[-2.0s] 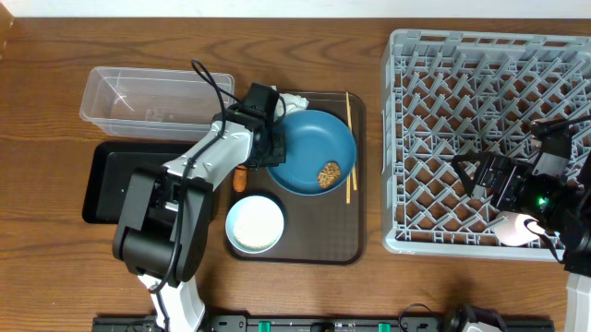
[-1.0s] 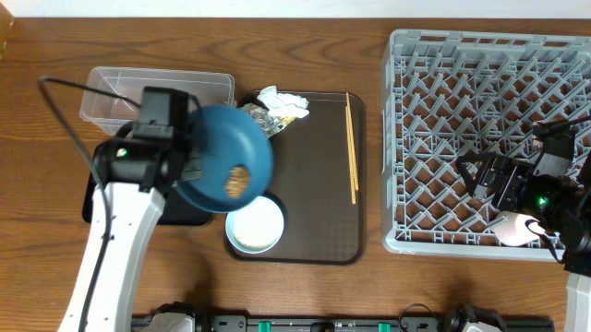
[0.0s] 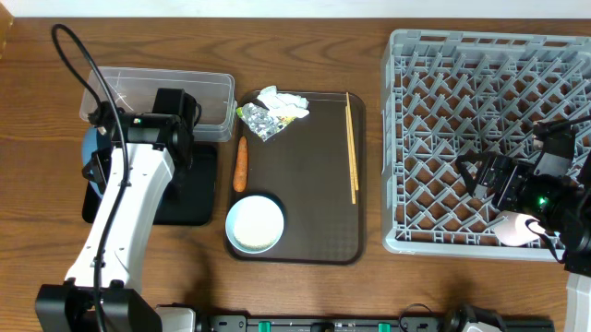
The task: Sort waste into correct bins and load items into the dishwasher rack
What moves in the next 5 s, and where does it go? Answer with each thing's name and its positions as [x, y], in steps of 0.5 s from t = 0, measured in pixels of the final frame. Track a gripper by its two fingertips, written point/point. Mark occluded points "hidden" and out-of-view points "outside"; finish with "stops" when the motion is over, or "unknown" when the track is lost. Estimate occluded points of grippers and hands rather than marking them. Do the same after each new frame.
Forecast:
blue plate: [116, 163] [118, 163] [120, 162] [202, 135] [284, 140] [363, 141] [457, 114] [533, 93] [538, 98] [543, 103] [535, 108]
robot's left gripper: [88, 173]/[89, 173] [97, 162]/[98, 162] [97, 161]/[98, 161] [127, 151]/[128, 151] [243, 137]/[244, 137] [267, 144]/[268, 144] [246, 135]/[299, 150] [245, 139]/[298, 154] [244, 140]/[297, 155] [243, 144]/[296, 159] [232, 152]/[286, 166]
robot's right gripper: [459, 160]/[503, 171] [459, 159]/[503, 170] [459, 161]/[503, 172] [447, 162]/[488, 164] [375, 180]/[398, 155] [352, 149]/[359, 144] [428, 127]/[431, 126] outside outside [543, 93]/[589, 84] [517, 100]/[570, 94]

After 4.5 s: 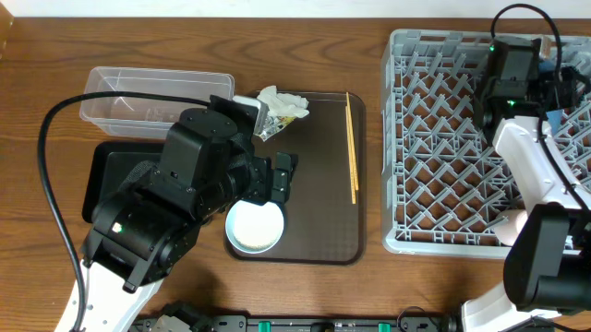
blue plate: [543, 103] [535, 108] [526, 113] stops
robot's left gripper: [243, 144]/[296, 159] [232, 152]/[286, 166] [208, 155]/[265, 171] [195, 189]/[251, 203] [246, 222]/[277, 232] [258, 217]/[287, 231] [255, 220]/[287, 238] [259, 223]/[287, 238] [261, 233]/[286, 245] [275, 244]/[288, 252] [274, 246]/[275, 246]
robot's right gripper: [543, 93]/[589, 84] [517, 100]/[570, 94] [433, 111]/[489, 107] [362, 143]/[407, 136] [376, 139]/[422, 141] [377, 145]/[424, 147] stops

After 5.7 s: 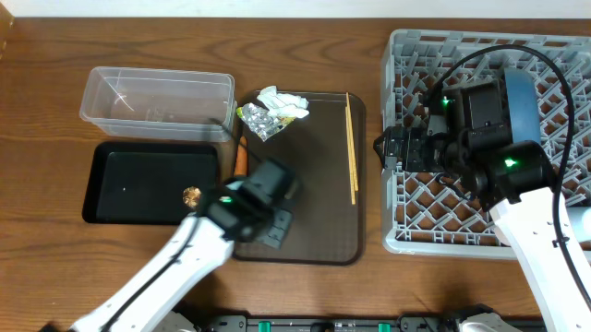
light blue bowl: [240, 208] [189, 184] [167, 169] [160, 172] [159, 171] [162, 172] [163, 174] [166, 176] [183, 157] [229, 129] [350, 116]
white rice: hidden [189, 185] [166, 196] [153, 199] stops
robot's left gripper: [270, 220]/[271, 221] [216, 179]/[217, 179] [178, 162]/[179, 162] [166, 166]/[166, 166] [165, 166]/[166, 166] [169, 168]/[169, 168] [169, 167]/[170, 167] [172, 170]/[172, 170] [185, 166]/[185, 166] [228, 112]/[228, 112] [367, 123]/[368, 123]
robot's right gripper: [377, 145]/[424, 147] [378, 146]/[424, 148] [378, 146]/[424, 149] [378, 147]/[424, 149] [378, 147]/[424, 149] [378, 148]/[424, 150] [378, 147]/[424, 151] [378, 148]/[424, 151] [378, 148]/[425, 152] [426, 136]/[474, 148] [449, 141]/[496, 160]

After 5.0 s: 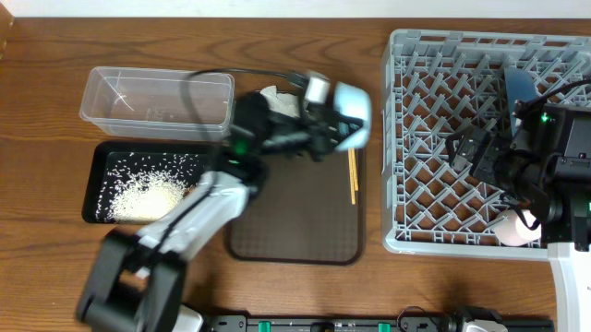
light blue bowl: [350, 116] [407, 125] [428, 127] [438, 132] [442, 132] [441, 127] [438, 134] [442, 137] [447, 139] [431, 139] [416, 154]
robot's left gripper: [367, 123]/[368, 123] [420, 130]/[421, 131] [444, 123]/[444, 123] [453, 136]/[453, 136] [444, 131]/[446, 131] [448, 124]/[449, 124] [448, 127]/[449, 127] [448, 125]/[448, 125] [456, 131]/[457, 131] [425, 117]/[437, 114] [386, 110]/[401, 105]
robot's right gripper: [449, 141]/[496, 160] [448, 151]/[494, 171] [447, 155]/[494, 176] [447, 158]/[493, 179] [446, 160]/[493, 181] stops

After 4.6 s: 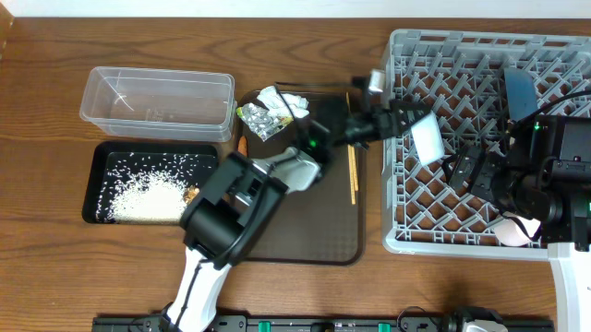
light blue bowl: [427, 138] [414, 158] stops
crumpled white napkin: [284, 102] [284, 102] [284, 102] [284, 102] hidden hidden hidden hidden hidden [185, 109] [185, 109]
foil wrapper: [264, 121] [264, 121] hidden hidden hidden hidden [246, 133] [201, 121] [173, 117] [165, 118] [163, 118]
robot's left gripper: [412, 111]/[428, 107] [378, 113]/[394, 107] [292, 109]/[333, 112] [280, 101]/[315, 117] [276, 110]/[290, 116] [283, 109]/[284, 110] [241, 92]/[242, 93] [177, 91]/[215, 92] [181, 116]/[219, 117] [235, 170]/[263, 175] [234, 175]/[256, 179]
robot's right gripper: [446, 164]/[493, 185] [445, 164]/[493, 183] [432, 158]/[479, 167] [430, 161]/[477, 170] [429, 164]/[475, 173] [427, 163]/[472, 173] [427, 168]/[472, 177] [426, 168]/[472, 177] [426, 172]/[471, 181] stops

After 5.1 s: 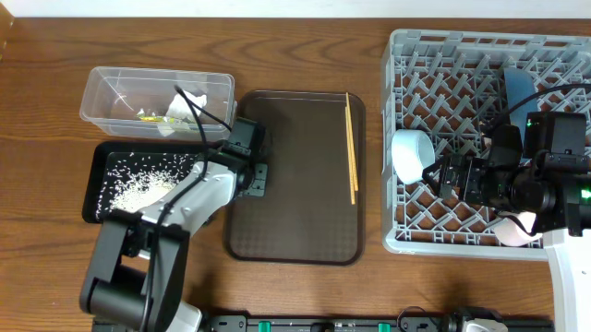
wooden chopstick: [352, 141] [352, 141] [352, 141] [352, 141] [352, 141] [352, 141] [352, 141] [351, 142] [351, 142] [354, 135] [402, 115]
robot's left gripper: [238, 179]/[256, 182] [248, 176]/[259, 177] [235, 186]/[245, 187] [189, 199]/[199, 196] [162, 207]/[195, 181] [160, 174]/[207, 165] [165, 180]/[215, 182] stops
robot's right gripper: [426, 173]/[471, 182] [426, 173]/[471, 182] [426, 173]/[471, 182] [426, 173]/[471, 183] [426, 175]/[471, 184] [392, 169]/[436, 168] [337, 157]/[356, 156] [341, 136]/[357, 137] [348, 139]/[349, 139] [352, 131]/[352, 131] [384, 110]/[384, 110]

